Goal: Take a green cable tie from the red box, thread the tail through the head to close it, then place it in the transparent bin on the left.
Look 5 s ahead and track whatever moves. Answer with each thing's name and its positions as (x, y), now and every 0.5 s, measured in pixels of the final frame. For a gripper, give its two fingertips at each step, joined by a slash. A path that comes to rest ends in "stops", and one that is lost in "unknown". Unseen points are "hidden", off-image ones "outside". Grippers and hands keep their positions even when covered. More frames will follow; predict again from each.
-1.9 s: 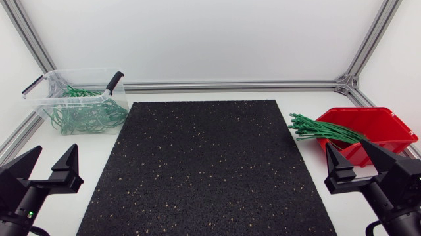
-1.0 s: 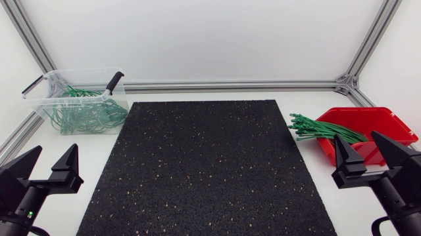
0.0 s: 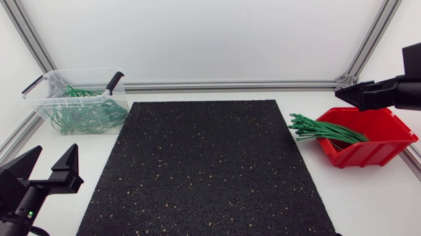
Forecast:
green cable tie: (334, 133) (334, 133) (334, 133) (334, 137) (335, 146) (335, 148) (335, 148) (335, 148) (337, 149) (341, 147) (324, 152)
robot's right gripper: (331, 94)/(358, 89) (327, 117)/(346, 100) (319, 150)/(325, 128) (312, 159)/(316, 137) (319, 168)/(322, 142) (325, 164)/(328, 138) (324, 151)/(327, 140) (324, 149)/(325, 144) (326, 146)/(326, 145) (328, 136)/(328, 136) (327, 118)/(327, 118)

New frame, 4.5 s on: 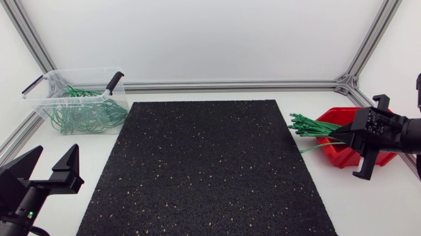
green cable tie: (341, 147) (324, 152) (307, 157) (276, 159) (248, 161) (224, 162) (213, 160) (201, 159) (195, 158) (196, 159) (190, 159)
robot's left gripper: (43, 147)/(81, 145) (43, 147)/(81, 145) (46, 147)/(84, 146) (58, 151)/(93, 151) (65, 136)/(99, 137) (110, 131)/(144, 138) (154, 136)/(190, 149) (169, 138)/(205, 151) (171, 126)/(202, 135) (179, 130)/(196, 135) (191, 133)/(193, 133)
robot's right gripper: (328, 136)/(328, 136) (327, 118)/(327, 118) (303, 114)/(303, 114) (259, 120)/(259, 120) (235, 117)/(235, 117) (216, 112)/(216, 112) (205, 104)/(205, 104) (196, 105)/(196, 105) (192, 107)/(192, 107) stops

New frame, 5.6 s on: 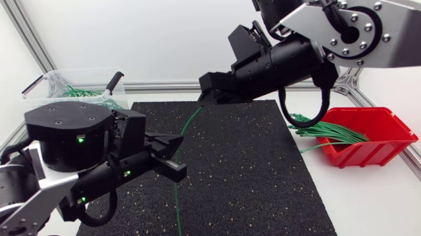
green cable tie: (177, 162) (177, 166) (176, 169) (178, 175) (180, 176) (183, 178) (189, 184) (194, 197) (188, 200) stops
robot's left gripper: (183, 139)/(183, 139) (179, 140)/(179, 140) (181, 140)/(181, 140) (186, 149)/(186, 149) (188, 151)/(188, 151) (189, 152)/(189, 152) (164, 143)/(175, 149) (168, 140)/(176, 151) (177, 151)/(180, 168) (183, 155)/(185, 167) (188, 158)/(188, 163)
robot's right gripper: (195, 103)/(208, 103) (196, 104)/(206, 102) (189, 137)/(200, 125) (181, 145)/(185, 132) (182, 146)/(184, 141) (183, 145)/(183, 145) (193, 153)/(193, 153) (189, 178)/(189, 178) (182, 180)/(182, 180) stops

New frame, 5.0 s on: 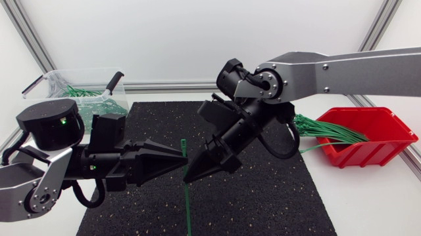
green cable tie: (187, 201) (188, 205) (188, 205) (188, 205) (189, 203) (188, 194) (186, 184) (188, 181) (187, 175) (186, 167) (185, 158)
robot's left gripper: (188, 158)/(188, 163) (187, 154)/(188, 157) (188, 155)/(188, 157) (188, 156)/(188, 156) (188, 155)/(188, 156) (188, 148)/(188, 148) (182, 131)/(182, 131) (183, 124)/(183, 125) (183, 125)/(183, 125) (186, 124)/(186, 124) (180, 101)/(180, 101)
robot's right gripper: (182, 183)/(182, 183) (183, 187)/(183, 187) (183, 186)/(183, 186) (184, 187)/(184, 187) (184, 185)/(184, 185) (189, 182)/(191, 169) (210, 167)/(215, 139) (213, 164)/(219, 134) (213, 159)/(211, 124) (210, 161)/(204, 131) (204, 174)/(194, 148)

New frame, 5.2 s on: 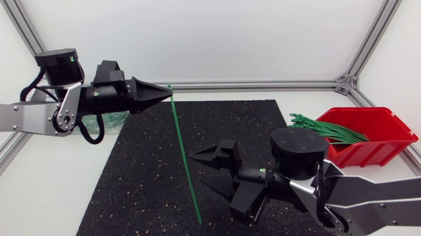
green cable tie: (184, 155) (181, 149) (182, 150) (182, 146) (182, 146) (182, 146) (186, 146) (187, 152) (185, 162) (184, 172) (182, 177)
robot's left gripper: (173, 94)/(173, 93) (173, 88)/(173, 88) (174, 90)/(174, 90) (174, 87)/(174, 87) (174, 87)/(174, 87) (175, 87)/(175, 87) (178, 99)/(178, 99) (181, 115)/(181, 115) (179, 121)/(179, 121) (179, 127)/(179, 127) (179, 142)/(179, 142)
robot's right gripper: (200, 180)/(188, 155) (188, 185)/(176, 169) (184, 186)/(170, 171) (189, 190)/(176, 178) (190, 190)/(185, 184) (188, 189)/(187, 188) (187, 184)/(187, 183) (183, 183)/(183, 183) (181, 185)/(181, 185) (176, 169)/(176, 169) (175, 179)/(175, 179)

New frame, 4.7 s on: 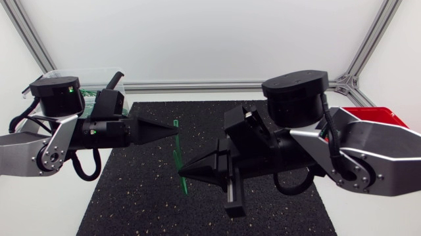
green cable tie: (183, 174) (182, 179) (180, 186) (184, 189) (194, 187) (202, 185) (209, 184) (215, 182) (212, 178) (210, 176) (208, 176)
robot's left gripper: (179, 132)/(179, 132) (179, 146)/(179, 146) (179, 153)/(179, 153) (182, 156)/(182, 156) (190, 149)/(190, 149) (206, 131)/(206, 131) (206, 121)/(206, 122) (206, 121)/(206, 121) (204, 121)/(204, 121) (202, 126)/(202, 126) (200, 134)/(200, 134)
robot's right gripper: (177, 173)/(177, 173) (177, 172)/(177, 172) (174, 176)/(174, 176) (176, 180)/(176, 180) (183, 165)/(183, 165) (195, 169)/(195, 169) (206, 173)/(206, 173) (199, 169)/(199, 169) (195, 164)/(195, 164) (195, 148)/(195, 148) (195, 142)/(195, 142)

